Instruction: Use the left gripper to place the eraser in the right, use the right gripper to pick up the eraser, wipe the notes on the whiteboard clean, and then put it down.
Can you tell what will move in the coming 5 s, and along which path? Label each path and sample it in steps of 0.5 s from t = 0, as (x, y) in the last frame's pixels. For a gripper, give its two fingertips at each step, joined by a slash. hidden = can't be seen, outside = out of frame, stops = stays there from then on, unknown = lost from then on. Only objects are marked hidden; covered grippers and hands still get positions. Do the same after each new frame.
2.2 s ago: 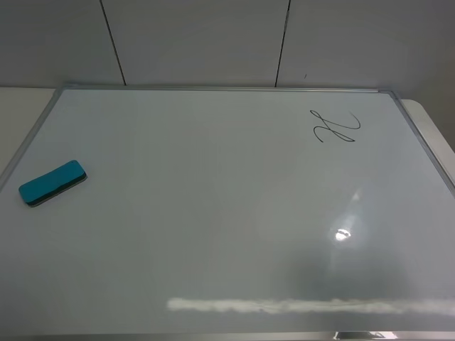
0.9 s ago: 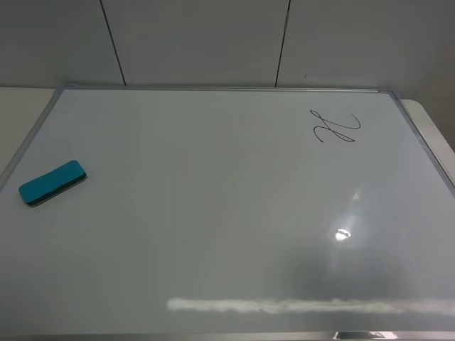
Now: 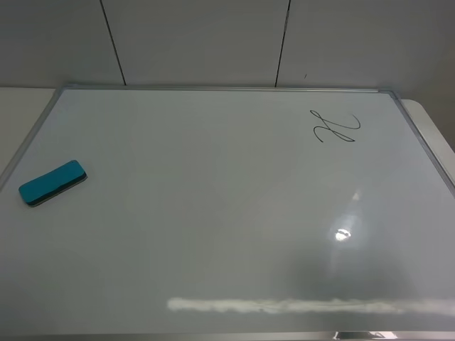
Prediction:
teal whiteboard eraser: (53, 183) (53, 183) (53, 183) (53, 183) (53, 183) (54, 183) (72, 181) (118, 182) (187, 191) (262, 202) (285, 203)
left gripper: outside outside outside (34, 166)/(15, 149) (50, 175)/(34, 160) (60, 177)/(47, 166) (83, 175)/(71, 166) (127, 178)/(116, 170) (198, 189)/(188, 179) (276, 204)/(268, 190) (309, 199)/(299, 186)

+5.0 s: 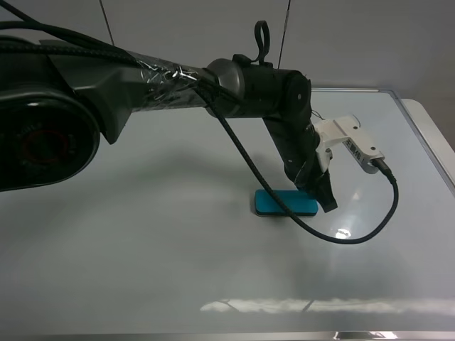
left gripper: (311, 198)/(301, 185) (311, 194)/(299, 181) (322, 180)/(297, 153) (284, 124)/(246, 95) (208, 43)/(160, 27) outside outside outside outside outside outside

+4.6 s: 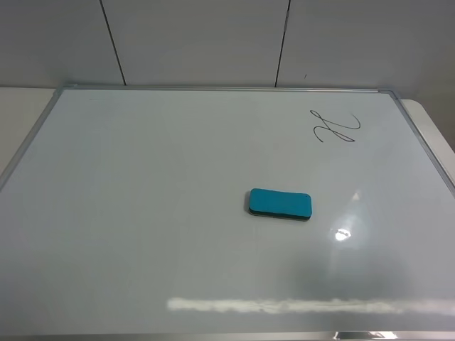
right gripper: outside outside outside outside outside (431, 233)/(454, 170) (369, 163)/(387, 108) (297, 185)/(297, 135) (292, 206)/(285, 156) (287, 221)/(282, 168) (282, 234)/(279, 181)

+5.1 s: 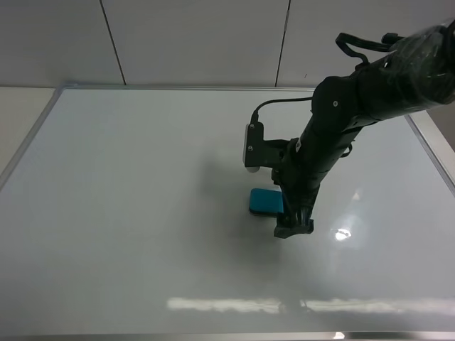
teal whiteboard eraser: (280, 204) (280, 204) (280, 204) (280, 204) (280, 204) (282, 215) (302, 196) (328, 154) (337, 144) (345, 136) (348, 129)
right gripper: (281, 236)/(279, 183) (277, 240)/(277, 188) (275, 238)/(276, 187) (277, 239)/(277, 188) (277, 239)/(277, 188) (279, 228)/(281, 201) (292, 200)/(306, 185) (316, 151)/(338, 146) (326, 141)/(348, 138) (334, 133)/(356, 132) (338, 125)/(359, 127)

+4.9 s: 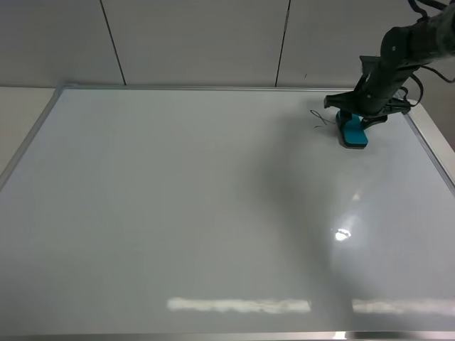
teal whiteboard eraser: (351, 129) (331, 127) (312, 124) (316, 120) (341, 117) (352, 118) (292, 121) (296, 117) (317, 115) (348, 115) (367, 140)
right gripper: (341, 126)/(363, 127) (322, 123)/(343, 125) (302, 121)/(323, 122) (307, 116)/(327, 118) (333, 113)/(352, 114) (343, 114)/(363, 116) (283, 118)/(303, 116) (286, 115)/(307, 114) (307, 113)/(328, 112) (338, 111)/(359, 111) (356, 138)/(380, 136)

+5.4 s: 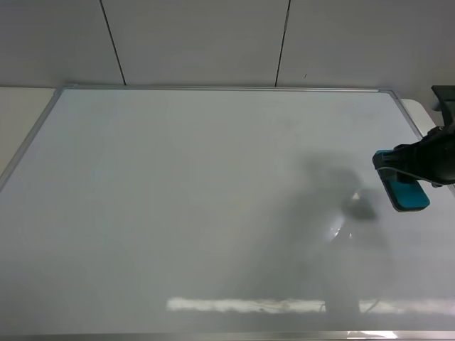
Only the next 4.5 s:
teal whiteboard eraser: (401, 180) (414, 207) (411, 210) (411, 214) stops
right gripper: (390, 179)/(417, 175) (401, 203)/(427, 202) (399, 207)/(425, 205) (392, 209)/(430, 208) (381, 210)/(440, 210) (418, 171)/(454, 166) outside outside outside outside

